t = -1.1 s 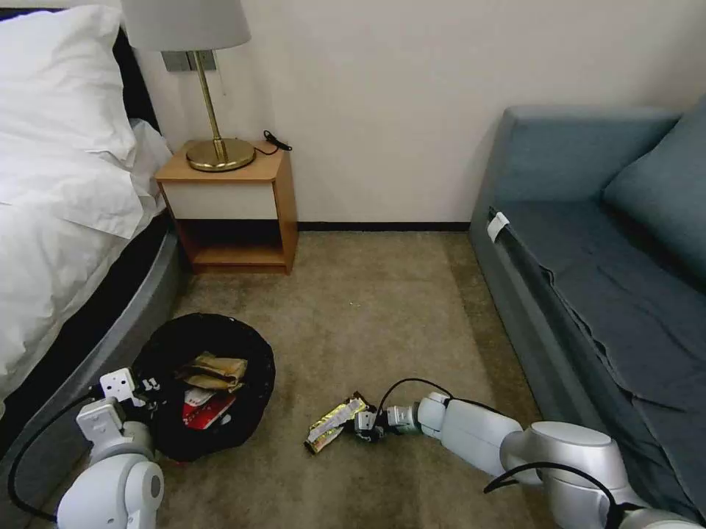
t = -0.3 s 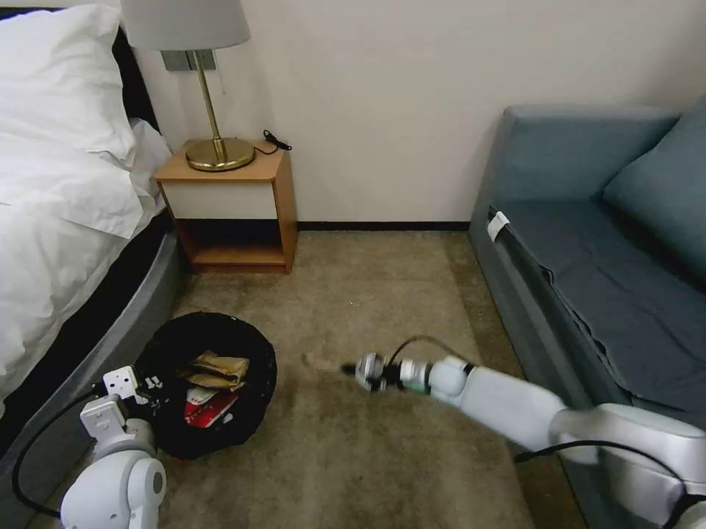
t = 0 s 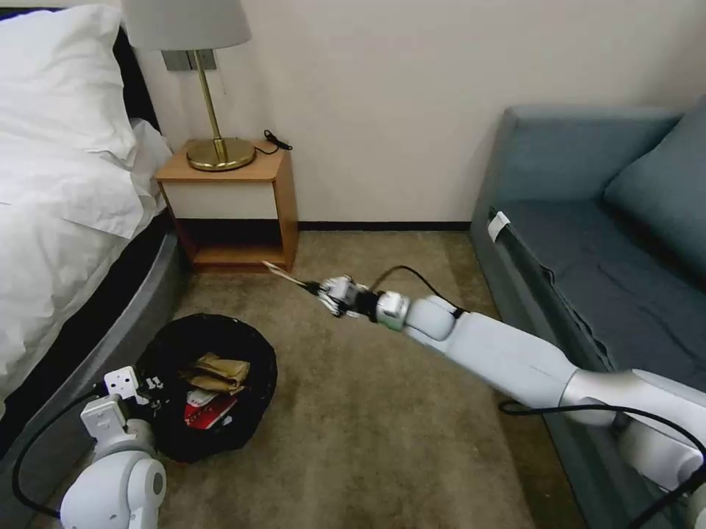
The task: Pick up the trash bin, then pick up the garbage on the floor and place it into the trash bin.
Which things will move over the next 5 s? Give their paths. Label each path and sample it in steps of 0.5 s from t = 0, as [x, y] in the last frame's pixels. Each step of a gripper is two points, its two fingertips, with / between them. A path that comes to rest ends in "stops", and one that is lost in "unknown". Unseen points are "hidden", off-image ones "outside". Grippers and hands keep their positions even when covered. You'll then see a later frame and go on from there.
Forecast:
trash bin with black liner: [206, 387] [206, 387] [209, 387] [220, 388] [235, 401] [239, 405] stops
yellow snack wrapper: [288, 276] [198, 318] [197, 360] [227, 384] [242, 398] stops
robot's left gripper: [147, 373]/[150, 372] [149, 373]/[151, 372] [151, 373]/[154, 372] [161, 374]/[163, 373] [187, 400]/[189, 399] [184, 407]/[192, 401] [162, 379]/[197, 362] [156, 362]/[203, 347] [162, 342]/[212, 334] [188, 334]/[239, 336] [198, 342]/[248, 345]
robot's right gripper: [307, 287]/[307, 287] [202, 339]/[202, 339] [200, 364]/[195, 374] [221, 309]/[201, 346] [244, 286]/[215, 333] [257, 286]/[228, 331] [287, 274]/[257, 315] [314, 257]/[281, 294] [408, 219]/[362, 235] [582, 305]/[510, 295] [538, 337]/[471, 326]

